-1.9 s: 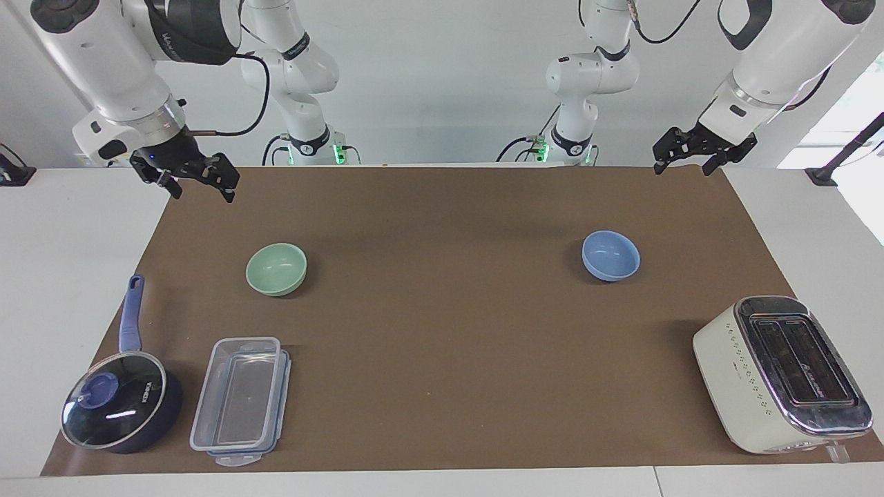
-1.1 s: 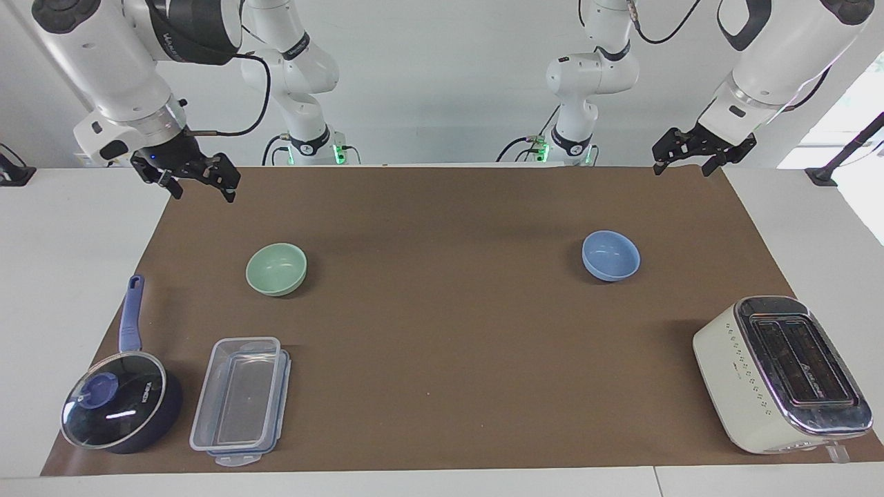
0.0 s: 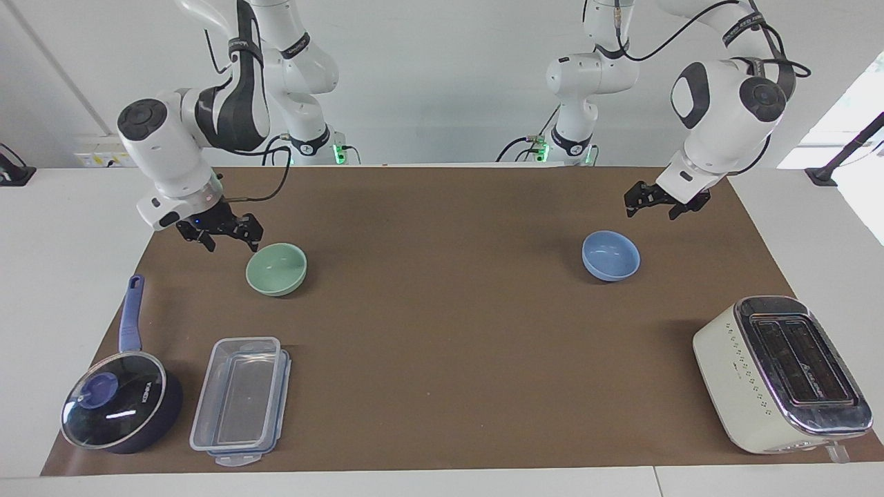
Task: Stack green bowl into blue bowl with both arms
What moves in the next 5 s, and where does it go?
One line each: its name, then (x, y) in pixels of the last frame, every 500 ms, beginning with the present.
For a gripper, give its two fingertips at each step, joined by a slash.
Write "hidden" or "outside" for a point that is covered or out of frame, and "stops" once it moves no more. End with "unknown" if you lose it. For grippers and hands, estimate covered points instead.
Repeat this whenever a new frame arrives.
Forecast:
green bowl: (276, 269) (276, 269) (276, 269) (280, 265) (286, 257) (301, 252) (302, 251) (313, 250) (381, 243) (454, 236) (472, 232)
blue bowl: (610, 255) (610, 255) (610, 255) (607, 252) (559, 244) (490, 239) (480, 243) stops
robot's left gripper: (629, 228)/(666, 231) (619, 243)/(653, 246) (615, 246)/(645, 249) (624, 251)/(632, 251) (596, 249)/(598, 250) (509, 241)/(511, 241) (499, 250)/(501, 250) (492, 241)/(510, 245) (583, 217)/(624, 222) (645, 199)/(690, 201) (655, 177)/(703, 178)
robot's right gripper: (223, 265)/(259, 264) (237, 274)/(267, 273) (247, 276)/(264, 275) (254, 272)/(256, 271) (255, 264)/(257, 264) (272, 259)/(274, 259) (273, 259)/(275, 259) (274, 259)/(276, 259) (351, 249)/(353, 249) (435, 238)/(437, 238) (446, 237)/(448, 237)

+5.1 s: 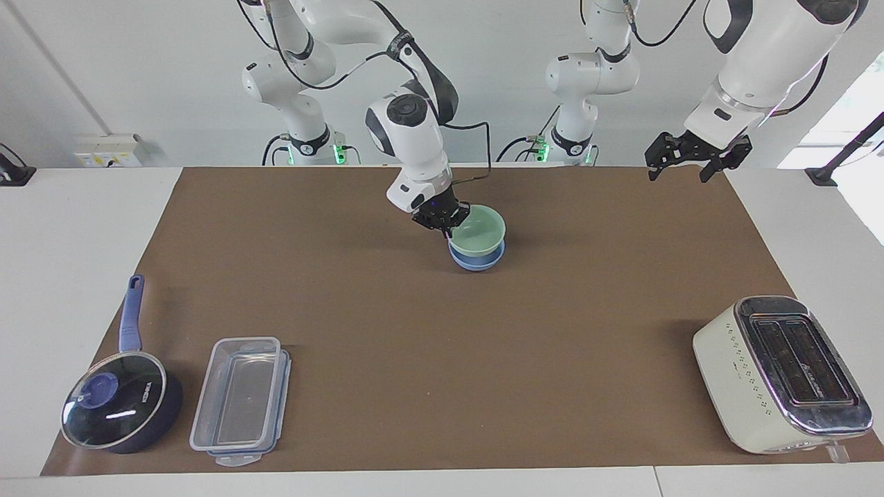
robot's right gripper: (449, 236)/(450, 236) (447, 236)/(449, 236) (448, 237)/(450, 237) (454, 236)/(456, 236) (453, 238)/(455, 237) (452, 238)/(454, 238) (447, 240)/(458, 239) (422, 243)/(444, 242) (302, 225)/(349, 225) (214, 184)/(265, 185) (200, 187)/(250, 188)

